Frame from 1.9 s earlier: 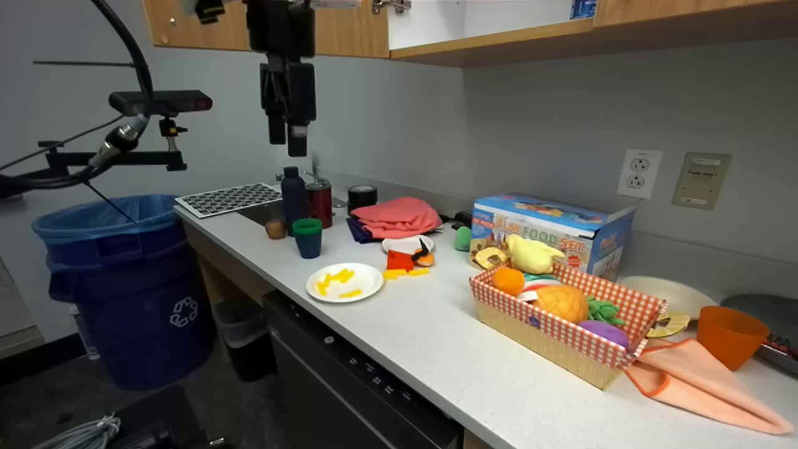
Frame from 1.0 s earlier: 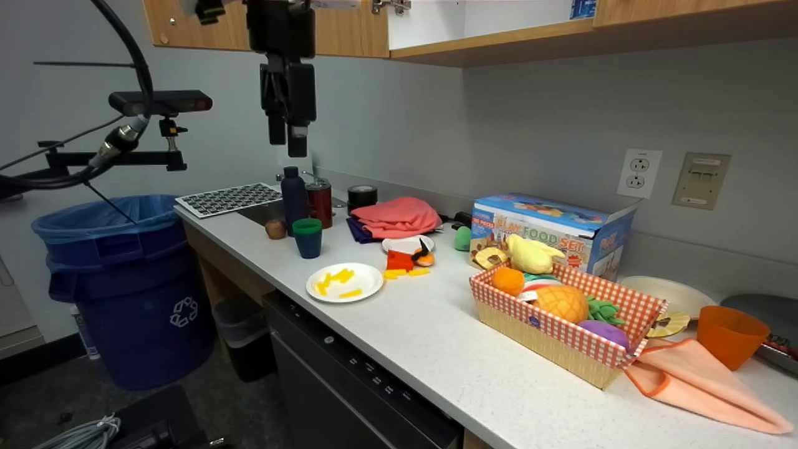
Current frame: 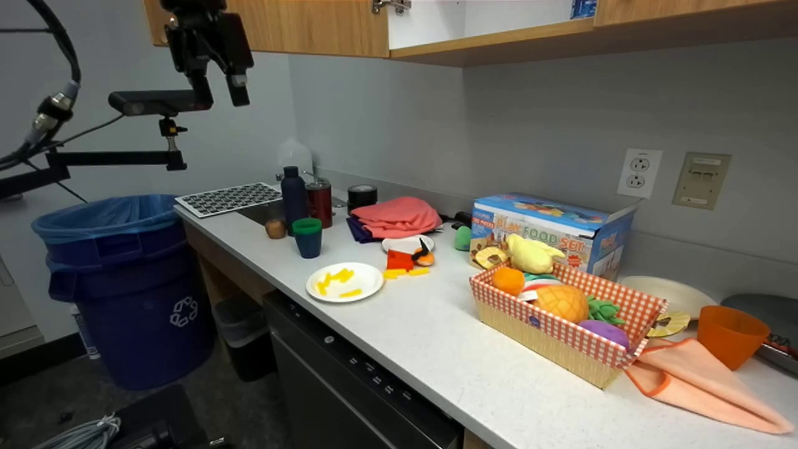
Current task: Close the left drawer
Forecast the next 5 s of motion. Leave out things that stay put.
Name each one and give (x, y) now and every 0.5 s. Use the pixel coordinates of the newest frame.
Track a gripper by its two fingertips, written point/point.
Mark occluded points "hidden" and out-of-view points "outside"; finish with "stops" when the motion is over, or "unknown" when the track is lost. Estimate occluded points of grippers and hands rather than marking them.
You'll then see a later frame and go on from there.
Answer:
wooden cabinet door: (269, 26) (269, 26) (269, 26) (269, 26) (269, 26) (269, 26) (271, 26) (280, 24) (294, 22) (321, 21) (337, 20)
gripper: (240, 104)/(207, 104) (186, 41)/(146, 47) (172, 27)/(127, 30) (172, 22)/(123, 22) (173, 5)/(126, 3) (192, 7)/(150, 5) outside/(156, 5) outside outside outside outside

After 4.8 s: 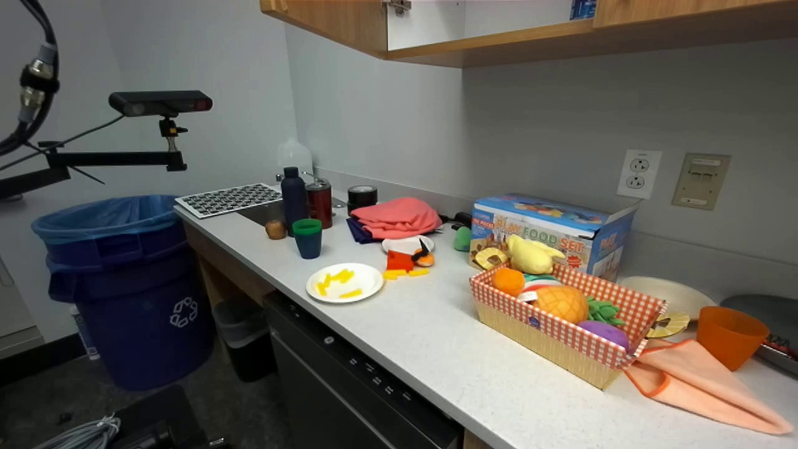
wooden cabinet door: (337, 20) (338, 20) (343, 20) (358, 19) (374, 21) (381, 21) (387, 21) (389, 21) (390, 21) (410, 21) (444, 21)

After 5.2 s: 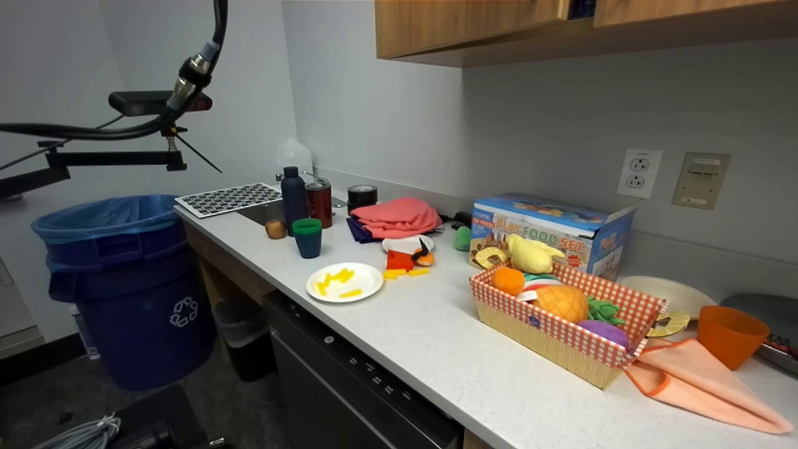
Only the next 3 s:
wooden cabinet door: (456, 21) (472, 22) stops

